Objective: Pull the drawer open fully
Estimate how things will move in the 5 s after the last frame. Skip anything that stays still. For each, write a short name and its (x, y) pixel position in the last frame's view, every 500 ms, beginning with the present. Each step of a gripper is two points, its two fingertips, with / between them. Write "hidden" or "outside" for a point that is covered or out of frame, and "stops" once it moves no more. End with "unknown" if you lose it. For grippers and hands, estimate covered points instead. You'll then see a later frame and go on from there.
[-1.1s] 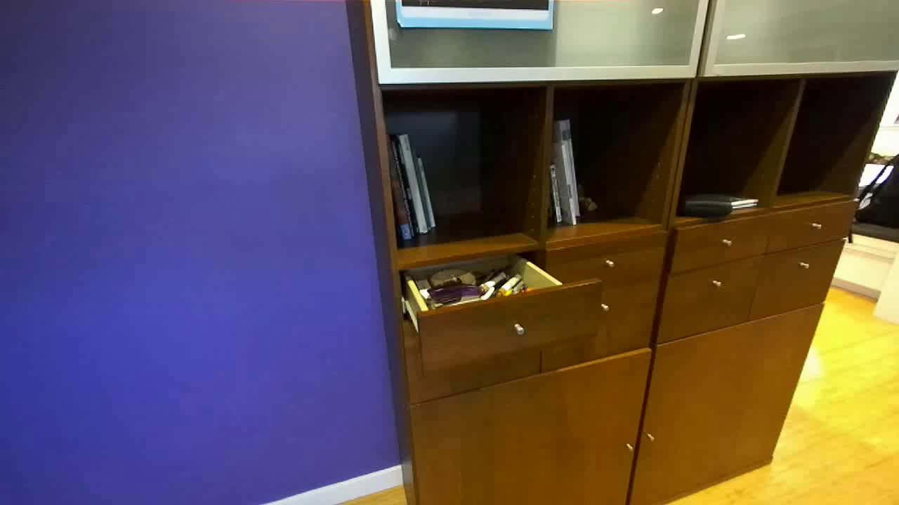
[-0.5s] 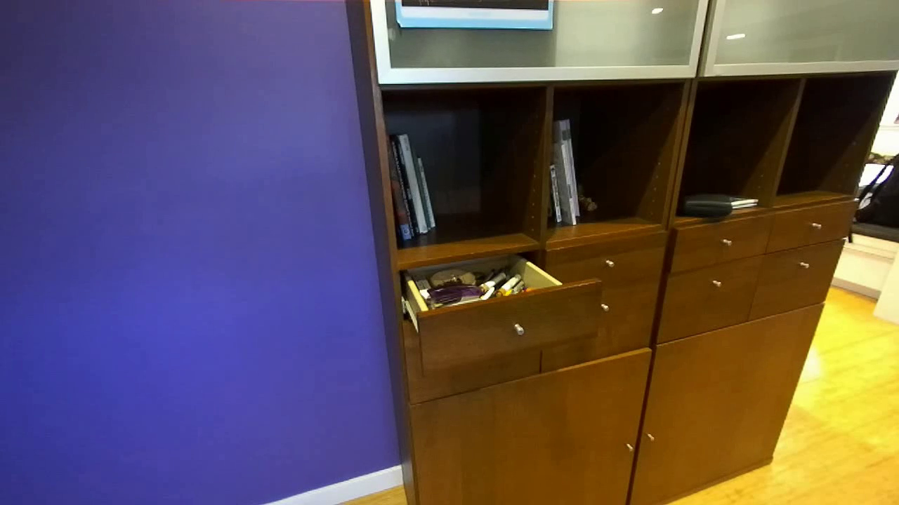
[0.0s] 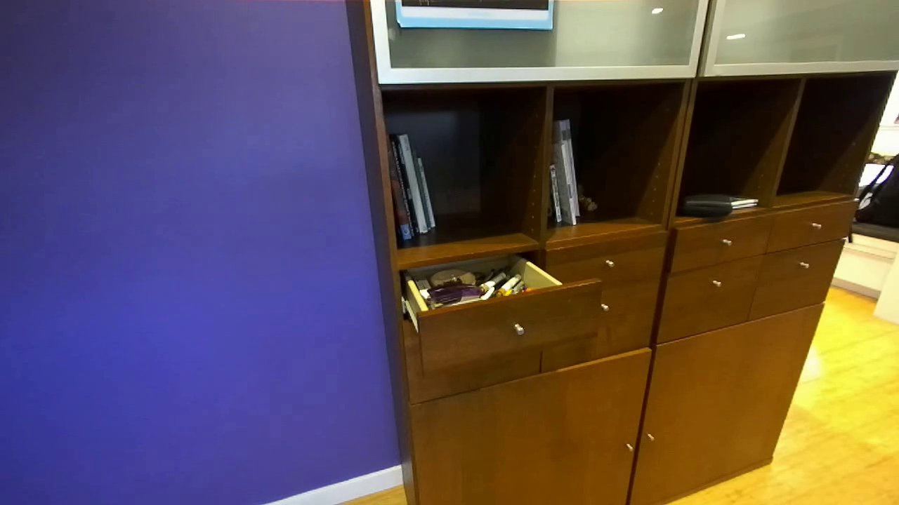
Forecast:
gripper: outside outside outside outside (880, 210)/(859, 220) (771, 191)/(773, 209) (652, 191)/(662, 213) (642, 193)/(654, 215) (581, 233)/(587, 251) (567, 254)/(547, 267) (565, 257)/(541, 269)

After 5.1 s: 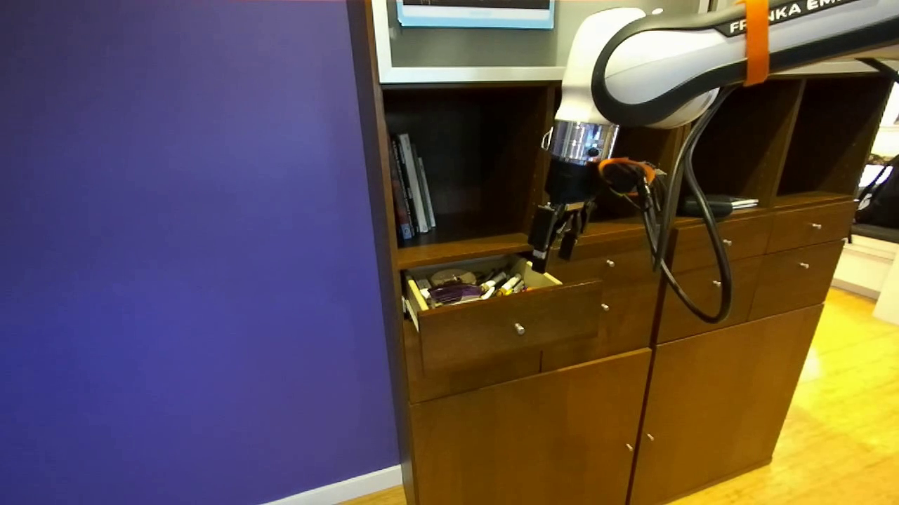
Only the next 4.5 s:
gripper: (565, 258)/(540, 270) (561, 266)/(525, 275) (562, 268)/(520, 275) (550, 276)/(507, 280) (549, 289)/(506, 294) (555, 294)/(510, 299) (555, 289)/(509, 293) (541, 250)/(500, 255) (567, 203)/(534, 212) (661, 157)/(640, 165)

